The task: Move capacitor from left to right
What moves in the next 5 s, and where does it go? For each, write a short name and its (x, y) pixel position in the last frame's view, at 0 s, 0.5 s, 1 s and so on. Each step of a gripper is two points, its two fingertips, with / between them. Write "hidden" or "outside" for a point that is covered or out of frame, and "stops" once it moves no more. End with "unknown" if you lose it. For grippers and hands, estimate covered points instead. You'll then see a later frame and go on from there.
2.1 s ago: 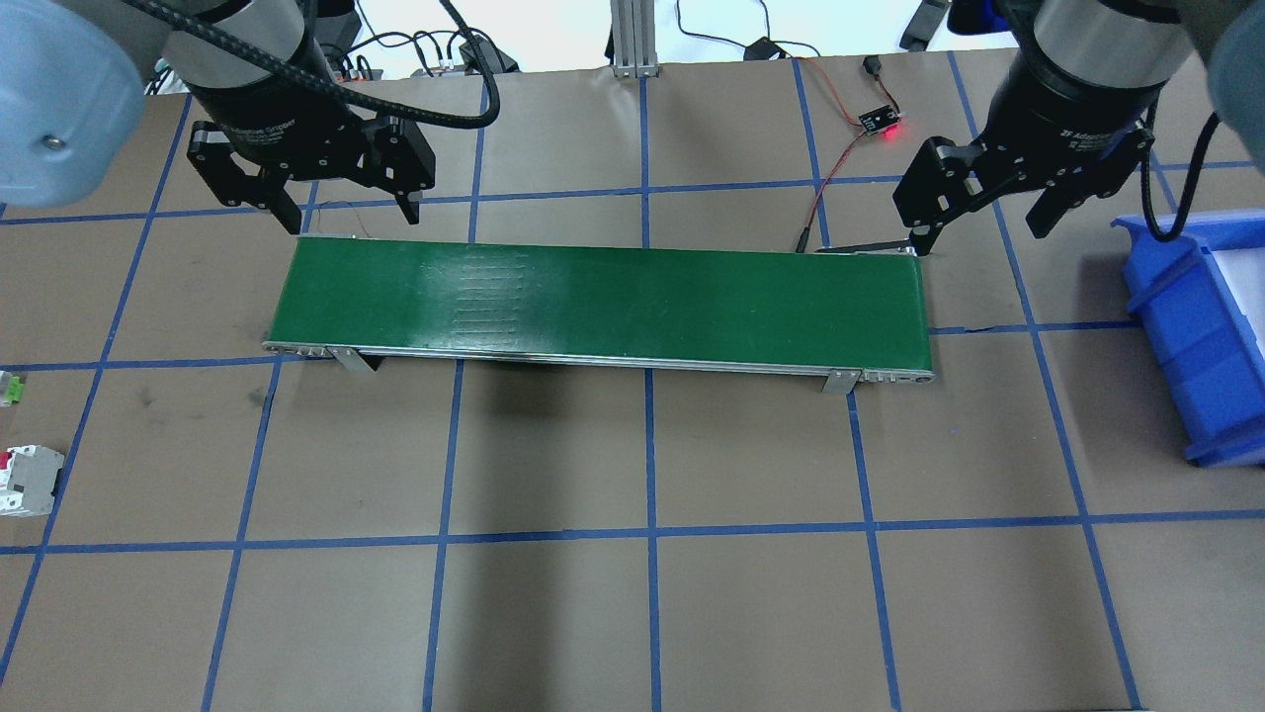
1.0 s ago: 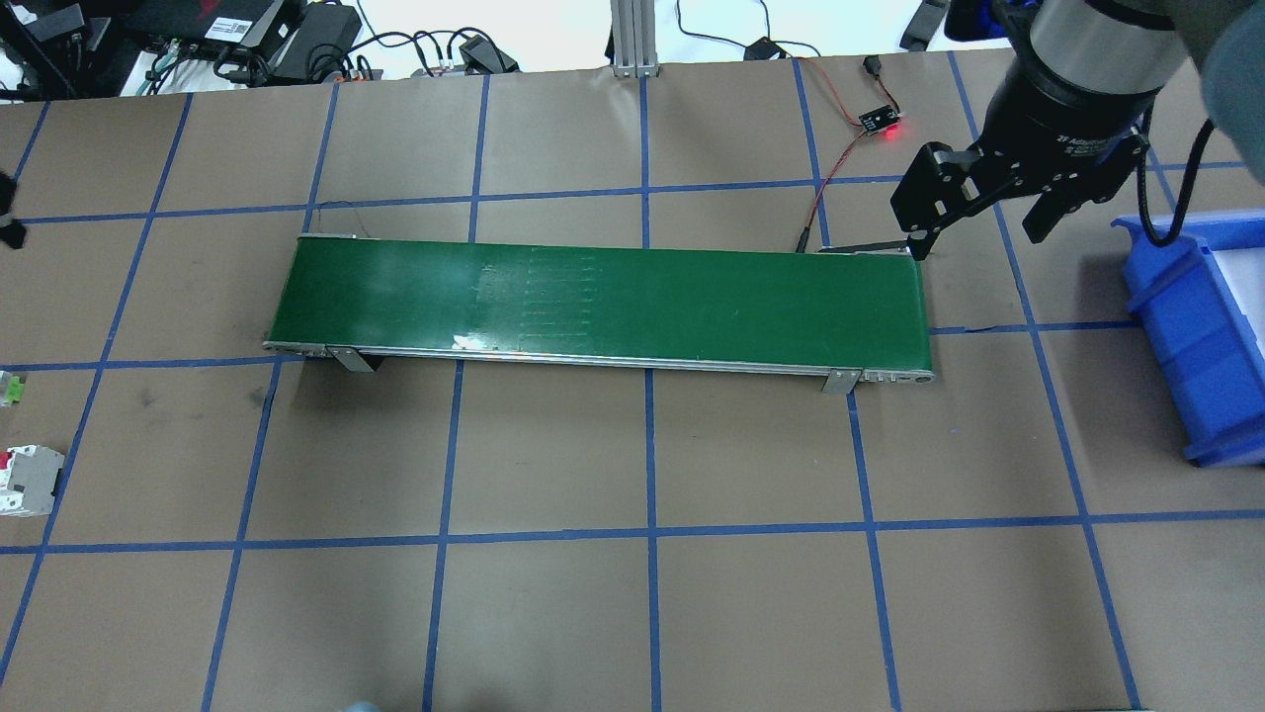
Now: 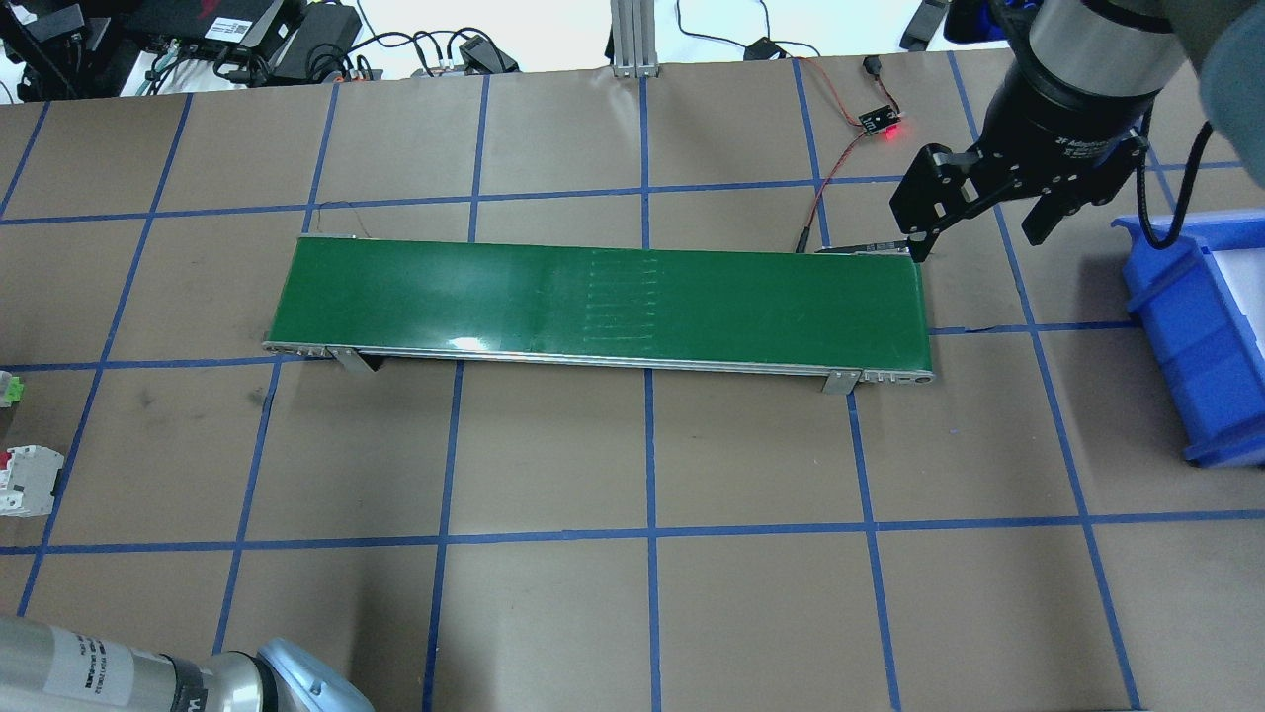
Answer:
black cylindrical capacitor: hidden hidden hidden hidden hidden hidden hidden hidden (123, 287) (179, 280) (259, 271)
robot's left gripper: outside outside outside outside outside outside outside outside (58, 297)/(84, 297) (208, 261)/(234, 261) (263, 263)/(288, 263)

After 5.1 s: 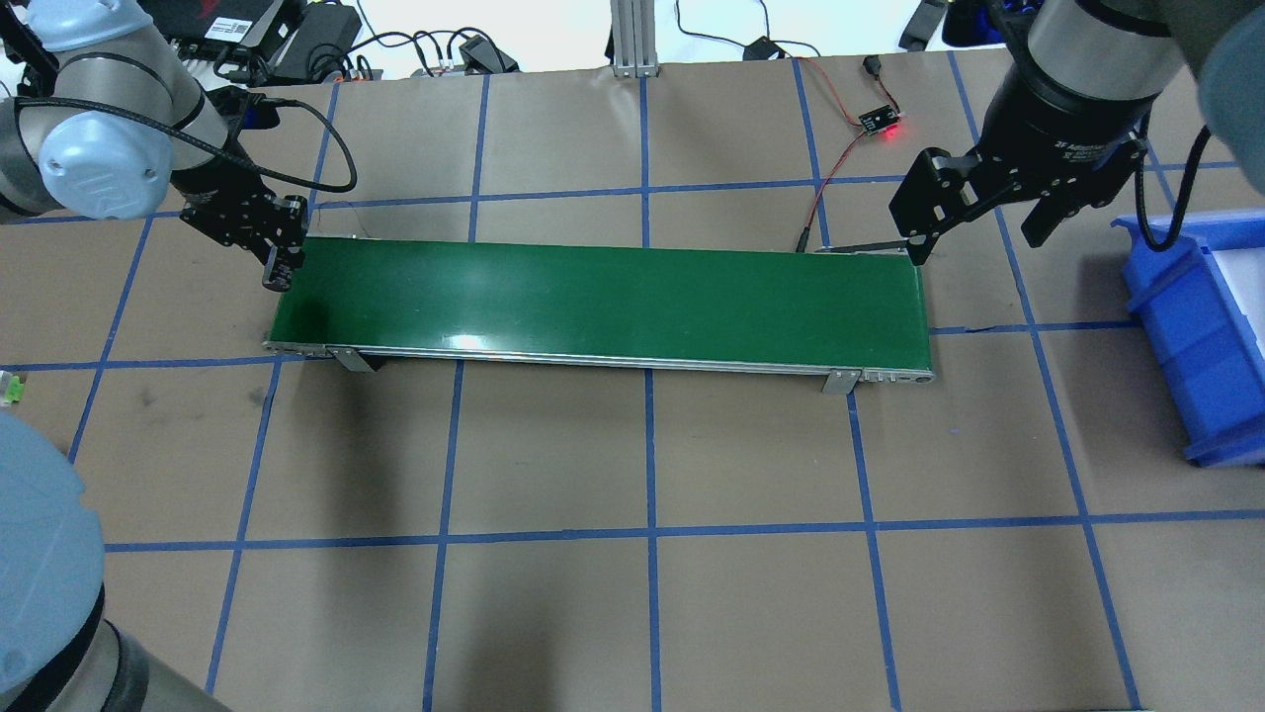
black cylindrical capacitor: (279, 269) (293, 275) (306, 280) (323, 281) (352, 281) (385, 283) (419, 284) (452, 285) (485, 286) (517, 287) (553, 289)
robot's left gripper: (271, 263)/(296, 263) (288, 272)/(312, 272) (297, 278)/(321, 277) (308, 277)/(332, 277) (330, 254)/(396, 247) (273, 259)/(358, 251) (309, 253)/(415, 246) (326, 238)/(435, 239) stops
robot's right gripper: (915, 258)/(1021, 242) (914, 259)/(1019, 243) (914, 259)/(1019, 242) (917, 259)/(1022, 242) (917, 259)/(1023, 241) (918, 259)/(1023, 242) (892, 246)/(987, 231) (822, 234)/(898, 227) (802, 270)/(870, 269) (802, 278)/(868, 281) (805, 280)/(872, 283)

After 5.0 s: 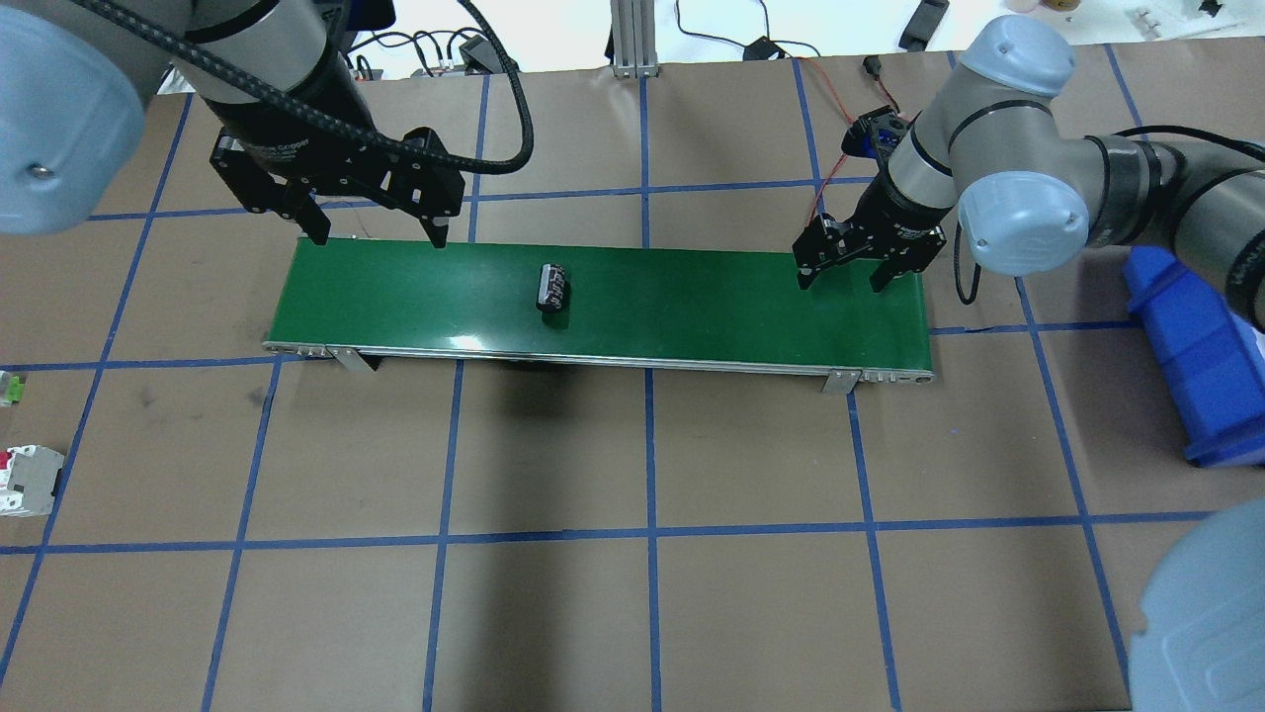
black cylindrical capacitor: (553, 289) (585, 289) (618, 290) (651, 291) (686, 292) (723, 294) (761, 295) (796, 298) (828, 295) (909, 250) hidden
robot's right gripper: (805, 280)/(872, 283) (804, 282)/(872, 290) (804, 283)/(871, 291) (804, 284)/(871, 291) (798, 282)/(865, 290) (770, 282)/(840, 294) (766, 284)/(836, 296) (777, 293)/(843, 303) (809, 300)/(850, 303) (865, 260)/(893, 259) (1073, 217)/(1103, 209)

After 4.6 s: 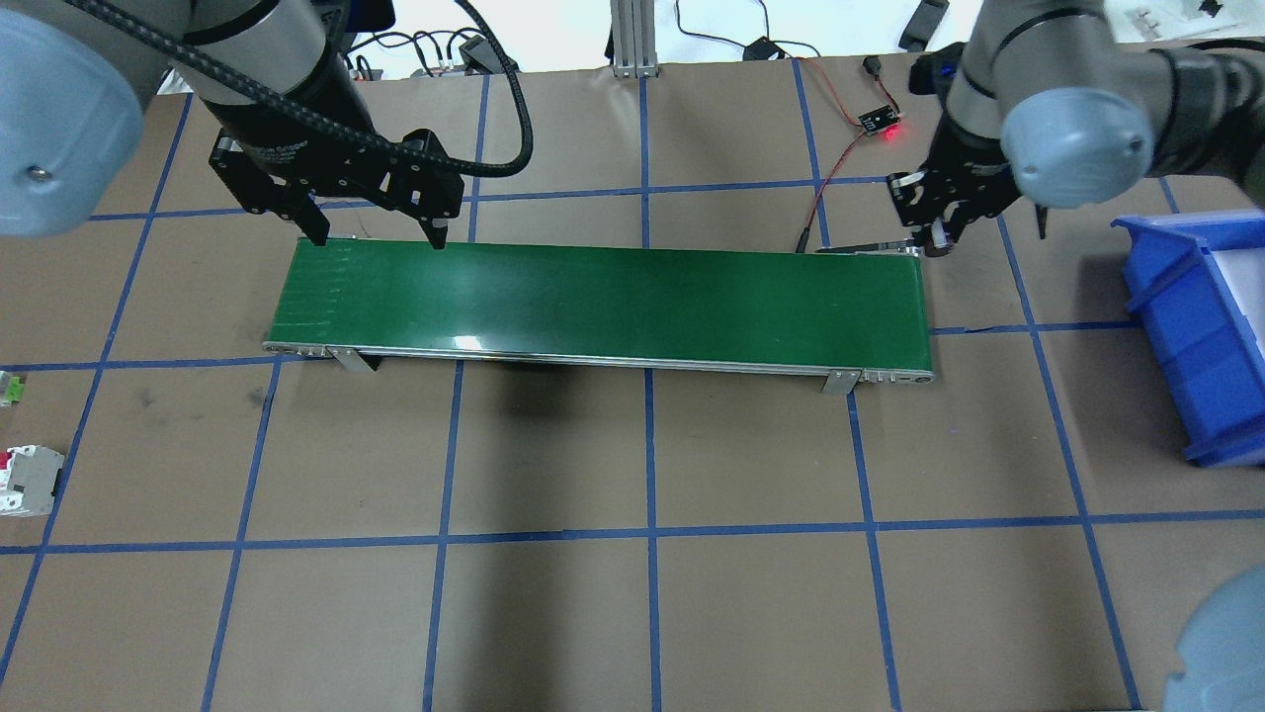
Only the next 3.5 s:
black cylindrical capacitor: (937, 233) hidden hidden (1257, 305) stops
robot's right gripper: (901, 244)/(930, 242) (1148, 214)/(1177, 204) outside (1263, 303)/outside (1259, 263)/outside (1142, 215)/(1226, 185) (980, 225)/(1082, 206) (876, 257)/(984, 240)

